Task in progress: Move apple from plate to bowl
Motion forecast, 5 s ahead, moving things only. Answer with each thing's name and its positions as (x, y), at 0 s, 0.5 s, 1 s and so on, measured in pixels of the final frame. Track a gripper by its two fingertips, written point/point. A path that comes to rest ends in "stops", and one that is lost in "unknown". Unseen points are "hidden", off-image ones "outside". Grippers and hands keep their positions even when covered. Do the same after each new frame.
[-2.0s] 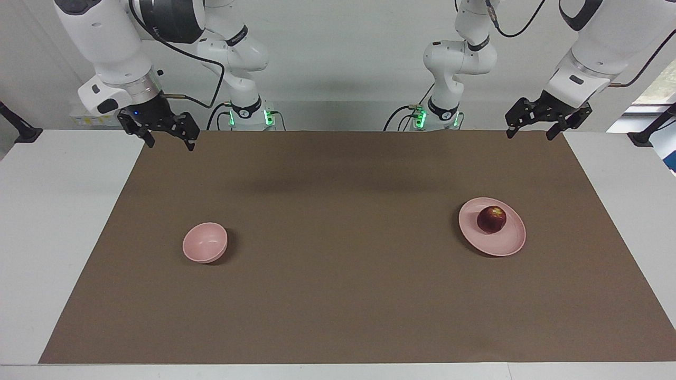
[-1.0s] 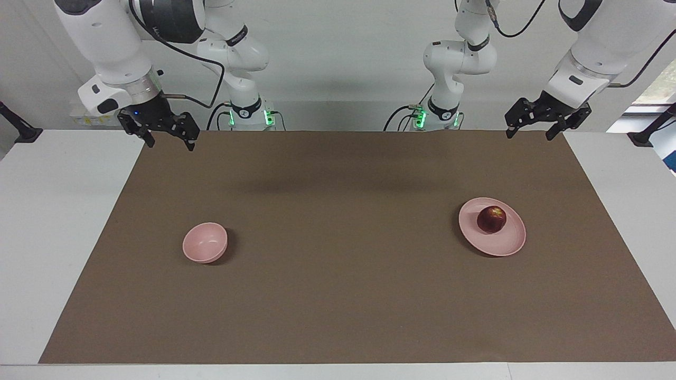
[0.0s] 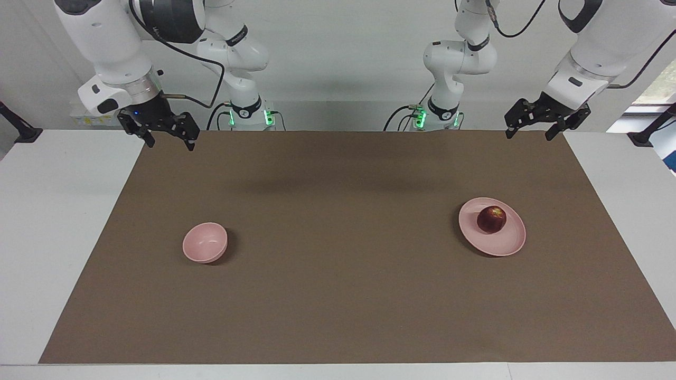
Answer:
red apple: (491, 220) (491, 220) (491, 220) (491, 220) (491, 220) (491, 220) (492, 220) (494, 221) (493, 213) (474, 198) (431, 184)
robot's left gripper: (510, 135)/(547, 137) (510, 136)/(547, 137) (501, 157)/(536, 158) (488, 186)/(520, 186) (479, 210)/(509, 210) (478, 219)/(507, 219) (484, 224)/(511, 224) (486, 223)/(510, 223) (486, 210)/(509, 207) (462, 201)/(477, 193) (425, 195)/(432, 183)
robot's right gripper: (153, 144)/(190, 147) (153, 144)/(190, 147) (153, 144)/(190, 147) (153, 144)/(190, 147) (153, 144)/(190, 147) (167, 143)/(204, 145) (184, 142)/(220, 142) (183, 135)/(218, 131) (214, 142)/(246, 132) (262, 178)/(285, 164) (302, 186)/(316, 168)

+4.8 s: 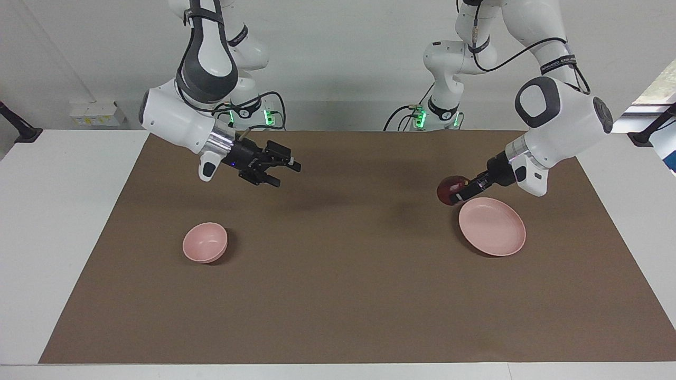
red apple: (453, 191) (406, 177) (368, 170) (350, 166) (345, 163) (340, 160) (339, 160) (336, 159) (325, 164) (308, 172) (270, 182)
robot's left gripper: (445, 199)/(455, 189) (401, 188)/(406, 173) (367, 183)/(372, 168) (351, 179)/(357, 165) (341, 173)/(349, 160) (340, 172)/(348, 159) (340, 172)/(348, 158) (336, 171)/(345, 157) (345, 174)/(357, 158) (374, 190)/(389, 175) (427, 207)/(448, 197)
robot's right gripper: (287, 184)/(304, 169) (322, 189)/(331, 169) (335, 180)/(342, 157) (338, 174)/(343, 148) (339, 172)/(345, 146) (342, 170)/(347, 147) (343, 169)/(347, 147) (336, 169)/(343, 146) (320, 178)/(328, 156) (299, 184)/(311, 164) (263, 189)/(283, 173)

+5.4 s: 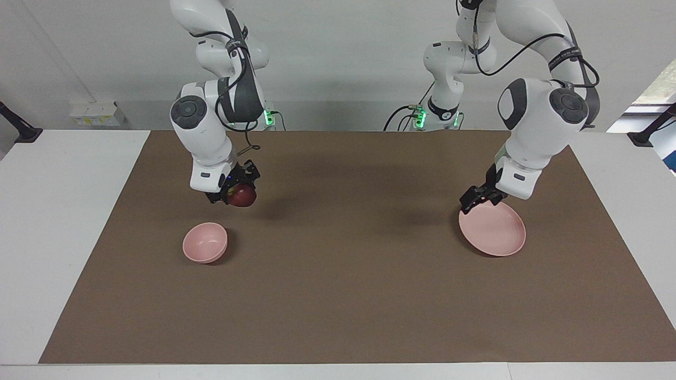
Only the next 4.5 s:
red apple: (241, 194) (216, 211) (204, 219) (200, 238) (202, 241) stops
robot's left gripper: (466, 211)/(493, 203) (505, 179)/(540, 177) (515, 153)/(553, 152) (515, 149)/(553, 149) (522, 150)/(560, 149) stops
robot's right gripper: (228, 201)/(252, 187) (190, 222)/(217, 210) (180, 242)/(207, 229) (182, 244)/(208, 231) (181, 243)/(210, 229) (183, 229)/(214, 217) (180, 194)/(216, 188) (174, 166)/(210, 164) (159, 148)/(196, 148) (159, 148)/(197, 148)

